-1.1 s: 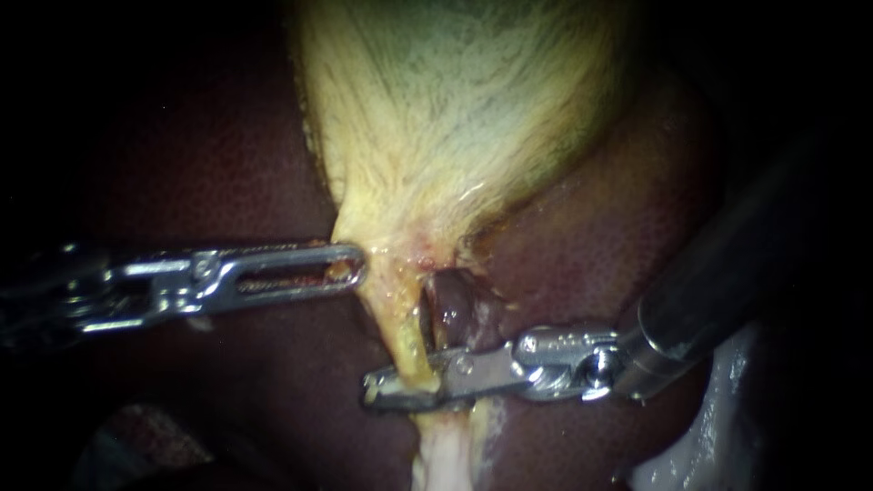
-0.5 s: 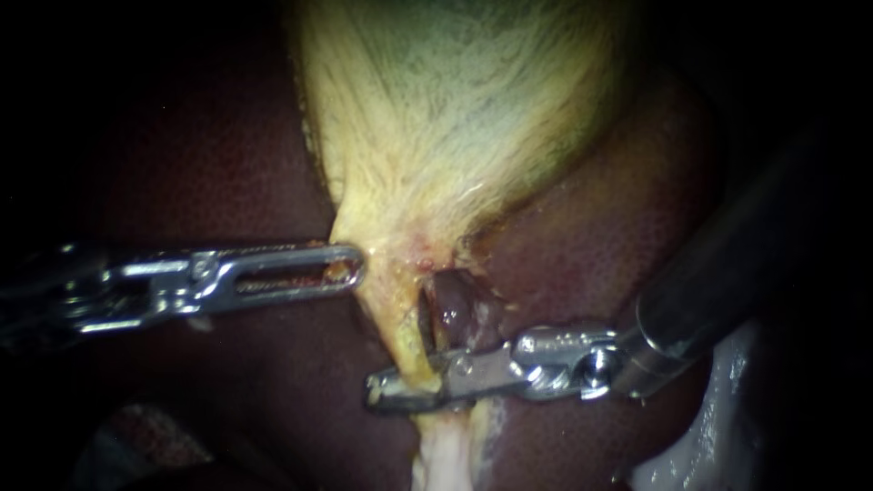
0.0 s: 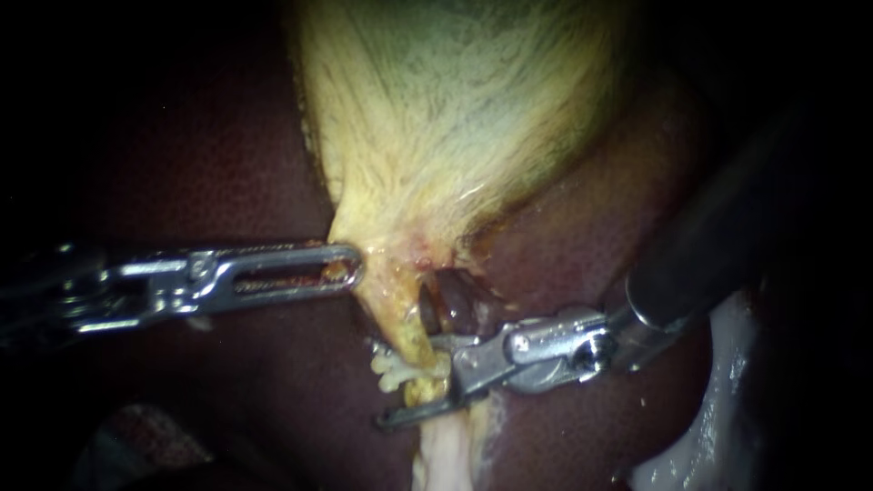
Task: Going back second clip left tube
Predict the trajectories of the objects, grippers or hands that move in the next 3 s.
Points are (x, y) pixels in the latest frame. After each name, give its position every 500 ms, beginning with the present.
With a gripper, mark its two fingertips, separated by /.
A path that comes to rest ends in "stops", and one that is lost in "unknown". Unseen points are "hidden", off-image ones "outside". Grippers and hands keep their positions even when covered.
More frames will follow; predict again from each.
white surgical clip: (409, 367) (408, 378) (406, 386) (403, 386) (405, 385) (411, 384) (414, 383)
left gripper: (362, 262)/(356, 270) (361, 262)/(355, 270) (358, 262)/(353, 270) (358, 261)/(353, 269) (369, 257)/(364, 265) (393, 257)/(386, 265) (406, 257)/(399, 265)
right gripper: (372, 345)/(378, 423) (388, 340)/(392, 418) (433, 323)/(436, 403) (482, 299)/(489, 380) (509, 278)/(518, 363) (523, 269)/(533, 355) (528, 268)/(539, 354)

